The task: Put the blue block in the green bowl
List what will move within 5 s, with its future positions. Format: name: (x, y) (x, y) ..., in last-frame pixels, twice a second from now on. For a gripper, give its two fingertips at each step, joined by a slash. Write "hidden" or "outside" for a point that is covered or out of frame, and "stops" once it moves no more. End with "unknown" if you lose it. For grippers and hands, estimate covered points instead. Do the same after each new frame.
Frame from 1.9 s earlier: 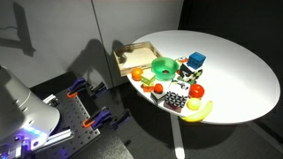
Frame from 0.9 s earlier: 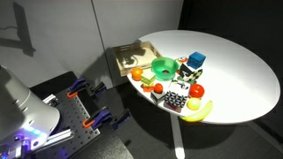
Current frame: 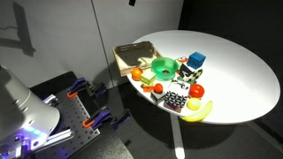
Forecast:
gripper: (131, 5)/outside (131, 7)/outside (132, 11)/(122, 3) (144, 23)/(135, 15) (155, 23)/(145, 14) (167, 22)/(158, 13) (182, 25)/(172, 15) (193, 32)/(183, 25) (199, 38)/(189, 31) (197, 46)/(187, 38) (200, 51)/(190, 43)

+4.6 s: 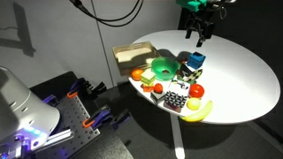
blue block: (196, 61) (196, 61) (196, 61) (196, 61) (196, 61) (196, 61) (196, 61) (196, 61) (193, 59) (188, 56) (183, 52)
gripper: (198, 47)/(188, 39) (200, 52)/(190, 44) (203, 57)/(192, 49) (200, 59)/(189, 51) (201, 58)/(189, 50) (201, 58)/(189, 51) (204, 59)/(191, 51) (205, 63)/(192, 55) (200, 63)/(192, 59) (195, 57)/(187, 52) (187, 56)/(180, 51)

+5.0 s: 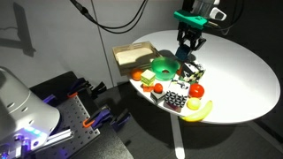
blue block: (183, 52) (176, 55) (171, 59) (169, 61) (168, 63) (166, 65) stops
gripper: (187, 56)/(180, 51) (179, 59)/(172, 54) (174, 62)/(168, 58) (172, 64)/(164, 58) (174, 62)/(162, 55) (171, 58)/(159, 51) (167, 54)/(153, 47) (163, 53)/(150, 46) (156, 51)/(144, 44) (151, 47)/(139, 41) (144, 45)/(133, 39)

